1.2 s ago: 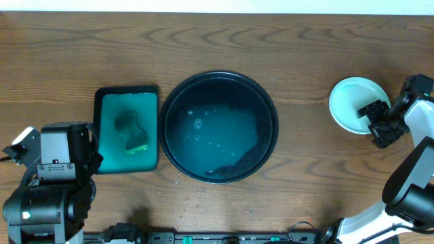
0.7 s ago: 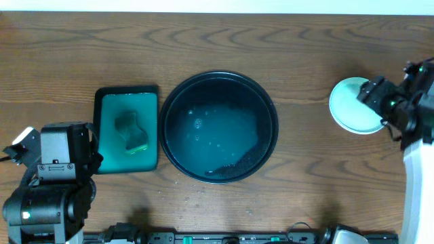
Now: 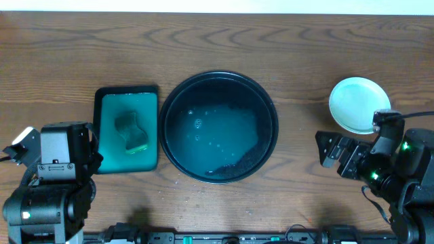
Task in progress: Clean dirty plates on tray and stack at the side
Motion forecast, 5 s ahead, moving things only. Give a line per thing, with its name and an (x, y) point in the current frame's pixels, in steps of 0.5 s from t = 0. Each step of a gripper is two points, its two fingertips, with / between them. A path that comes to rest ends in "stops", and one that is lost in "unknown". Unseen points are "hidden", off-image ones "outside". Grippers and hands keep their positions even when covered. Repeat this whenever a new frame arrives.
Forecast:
robot's right gripper: (318, 132)/(353, 141) (319, 139)/(355, 149) (330, 129)/(376, 121) (313, 143)/(357, 130) (305, 141)/(342, 129) (308, 137)/(343, 131) (305, 141)/(338, 137) stops

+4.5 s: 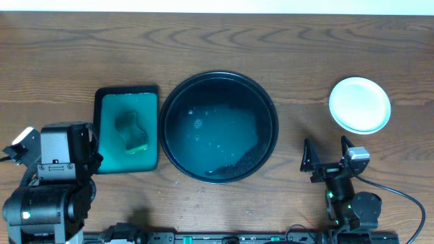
robot's left gripper: (50, 179)/(76, 150) (50, 179)/(76, 150) (37, 142)/(67, 116) (67, 97)/(112, 100) (108, 125)/(145, 134) (124, 126)/(157, 135) (125, 137)/(153, 137) stops

